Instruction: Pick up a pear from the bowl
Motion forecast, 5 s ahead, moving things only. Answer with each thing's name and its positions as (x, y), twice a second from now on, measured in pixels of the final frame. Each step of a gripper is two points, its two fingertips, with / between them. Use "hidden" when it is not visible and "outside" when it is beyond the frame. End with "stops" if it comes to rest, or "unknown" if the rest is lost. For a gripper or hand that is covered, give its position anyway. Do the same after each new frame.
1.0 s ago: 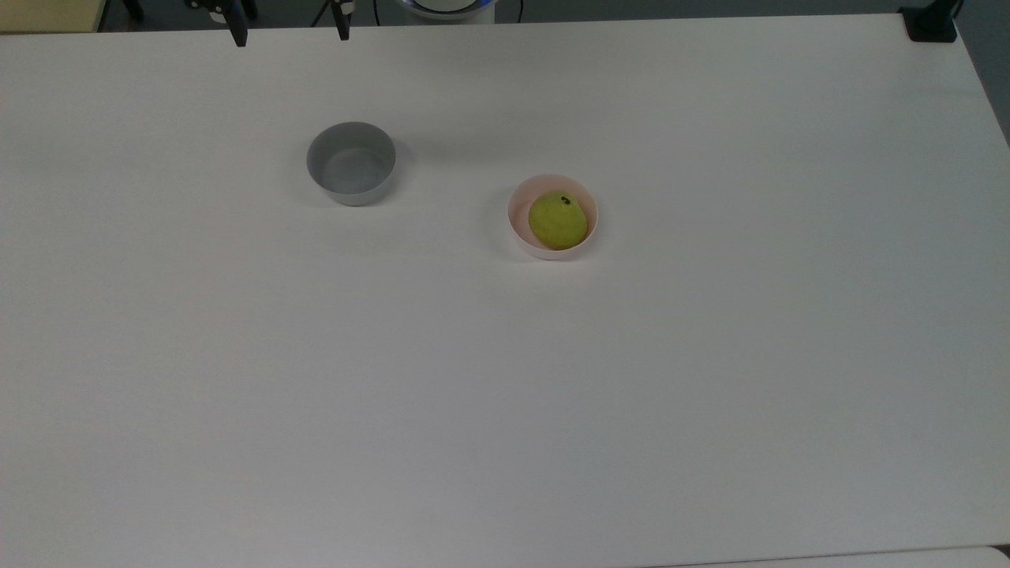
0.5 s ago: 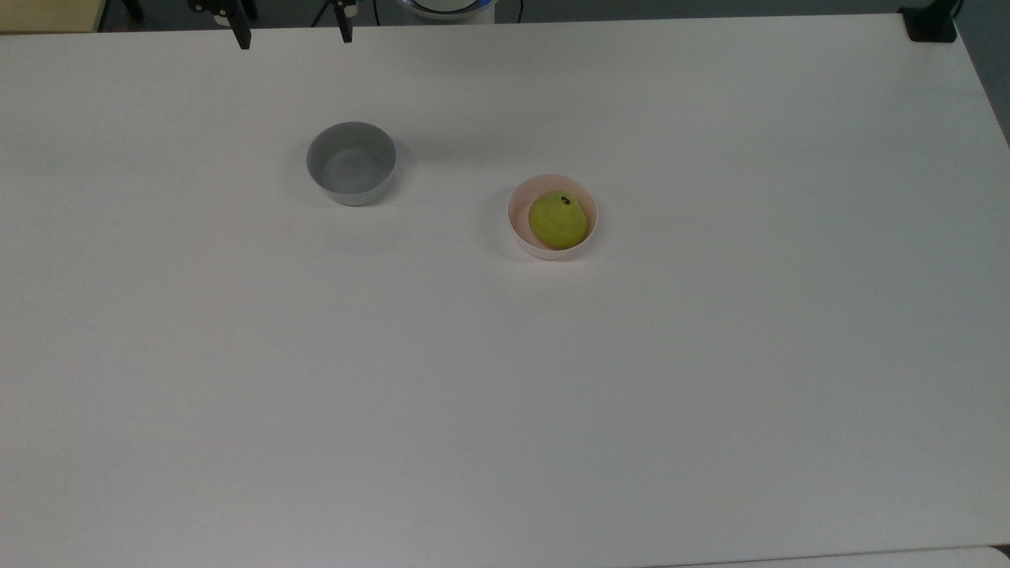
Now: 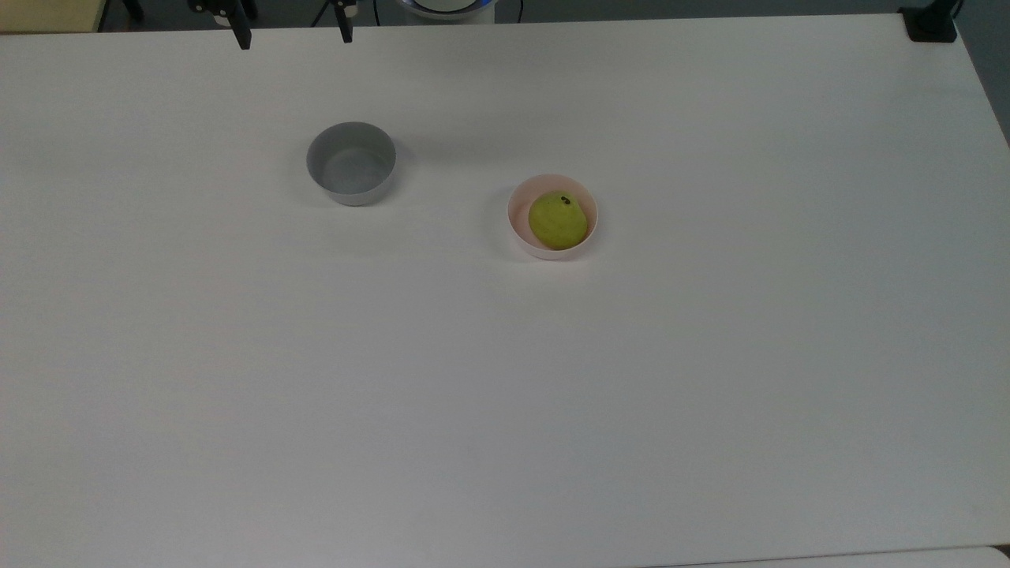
green pear: (557, 219) (557, 219) (557, 219) (557, 219) (557, 219) (557, 219) (557, 219) (557, 219) (547, 196) (498, 146) (414, 99)
gripper: (251, 46)/(343, 41) (278, 65)/(364, 38) (402, 93)/(472, 54) (489, 148)/(554, 117) (520, 199)/(581, 169) (526, 222)/(585, 193) (540, 229)/(575, 211) (540, 229)/(576, 211) (536, 208)/(575, 189) (483, 149)/(528, 132) (382, 88)/(436, 78)

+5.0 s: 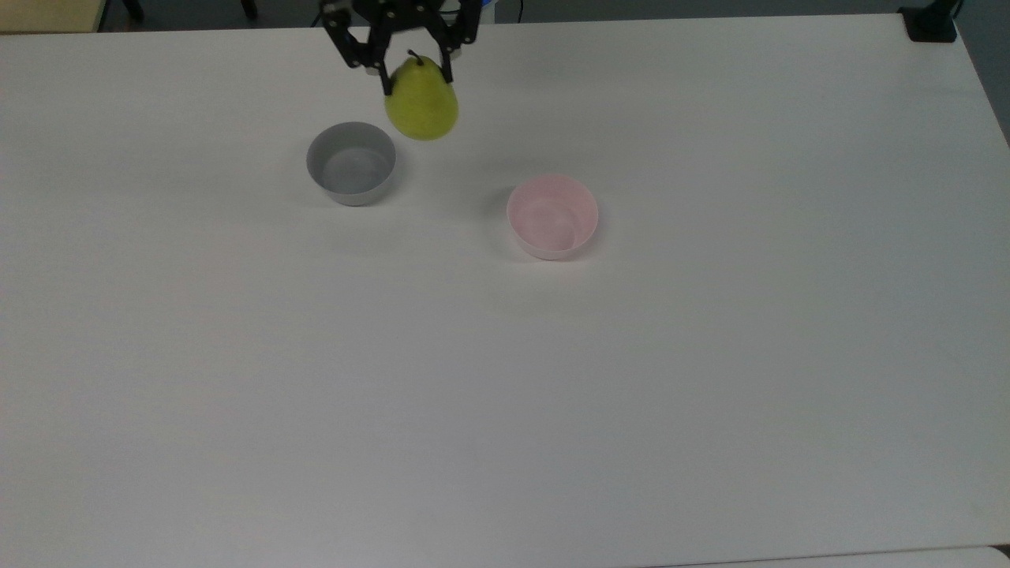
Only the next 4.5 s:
green pear: (421, 99) (338, 92) (265, 121) (239, 177) (229, 227) stops
gripper: (390, 92)/(443, 82) (305, 80)/(361, 76) (233, 112)/(288, 104) (210, 170)/(259, 164) (203, 221)/(248, 217) (212, 228)/(256, 225) (184, 216)/(256, 218) (189, 144)/(265, 153) (235, 27)/(316, 42) (277, 10)/(368, 11)

